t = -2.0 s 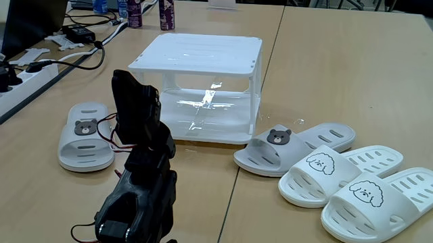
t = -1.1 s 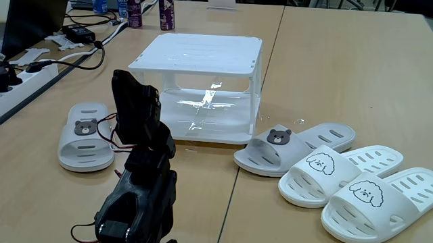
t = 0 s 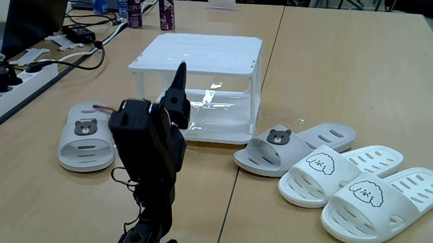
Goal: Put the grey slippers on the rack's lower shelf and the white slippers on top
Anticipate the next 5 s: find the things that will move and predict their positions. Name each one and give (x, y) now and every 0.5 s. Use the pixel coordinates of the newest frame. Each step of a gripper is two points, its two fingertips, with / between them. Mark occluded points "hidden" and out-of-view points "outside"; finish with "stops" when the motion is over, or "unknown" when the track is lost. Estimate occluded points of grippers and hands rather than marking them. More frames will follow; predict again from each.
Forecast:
grey bear slipper: (87, 137) (87, 137) (87, 137) (87, 137) (87, 137) (81, 132) (76, 116) (144, 127) (157, 122) (164, 112) (170, 105)
gripper: (185, 64)/(185, 64) (89, 136)/(89, 136) (58, 128)/(58, 136) (93, 117)/(92, 134) (81, 124)/(80, 139) (80, 114)/(78, 125) (56, 77)/(56, 77) (154, 93)/(153, 93) (159, 87)/(159, 87) (164, 85)/(164, 85) (173, 76)/(172, 81)

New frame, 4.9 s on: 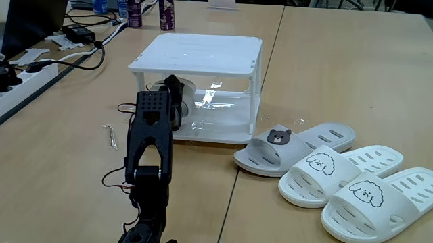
grey bear slipper: (294, 149) (294, 149) (294, 149) (294, 149) (294, 149) (294, 149) (295, 149) (291, 145) (269, 135) (247, 126) (233, 125)
gripper: (173, 76)/(173, 76) (173, 94)/(169, 111) (169, 88)/(168, 92) (171, 123)/(171, 123) (251, 134)/(249, 142) (268, 127)/(265, 140) (291, 123)/(287, 136) (297, 117)/(297, 118) (275, 97)/(275, 98) (248, 101)/(248, 102) (227, 111)/(227, 112)

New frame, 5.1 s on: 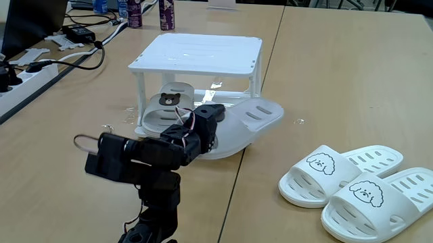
grey bear slipper: (232, 128) (202, 125) (202, 123) (206, 107) (216, 103) (221, 110) (222, 113) stops
gripper: (223, 106)/(223, 107) (194, 104)/(194, 105) (197, 101)/(197, 102) (199, 84)/(199, 84) (211, 83)/(211, 84) (224, 87)/(221, 98) (227, 98)/(223, 110) (235, 87)/(233, 94) (232, 123)/(231, 123) (297, 164)/(296, 168) (314, 156)/(309, 171)

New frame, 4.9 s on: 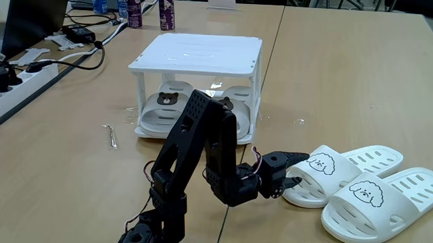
white dog slipper: (339, 175) (339, 175) (351, 150) (327, 70) (217, 42) (142, 21) (147, 16) (168, 38) (172, 43) stops
gripper: (311, 156)/(306, 171) (336, 153)/(331, 168) (352, 139)/(352, 139) (341, 42)/(341, 42) (215, 2)/(215, 3) outside outside (177, 18)/(177, 20) (185, 25)/(181, 41) (182, 30)/(178, 47) (219, 23)/(219, 24)

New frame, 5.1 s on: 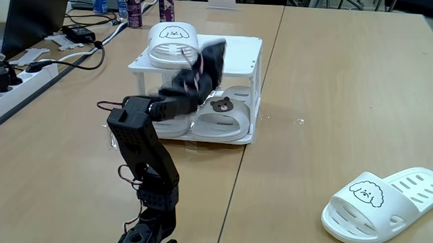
white dog slipper: (381, 205) (381, 205) (381, 205) (389, 199) (397, 194) (404, 171) (386, 84) (286, 25) (250, 25) (229, 35) (223, 43)
gripper: (226, 43)/(226, 44) (257, 126)/(257, 127) (324, 191)/(323, 191) (348, 190)/(343, 204) (383, 184)/(378, 201) (414, 166)/(413, 167) (401, 43)/(400, 44) outside/(282, 1) (253, 2)/(253, 3) (238, 15)/(238, 16) (227, 26)/(227, 27)

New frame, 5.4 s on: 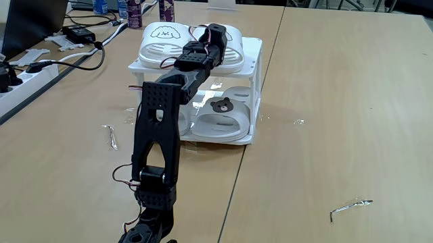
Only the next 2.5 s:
gripper: (225, 32)/(225, 33) (223, 32)/(220, 47) (227, 28)/(224, 44) (220, 32)/(217, 48) (233, 9)/(233, 9) (160, 34)/(160, 34)

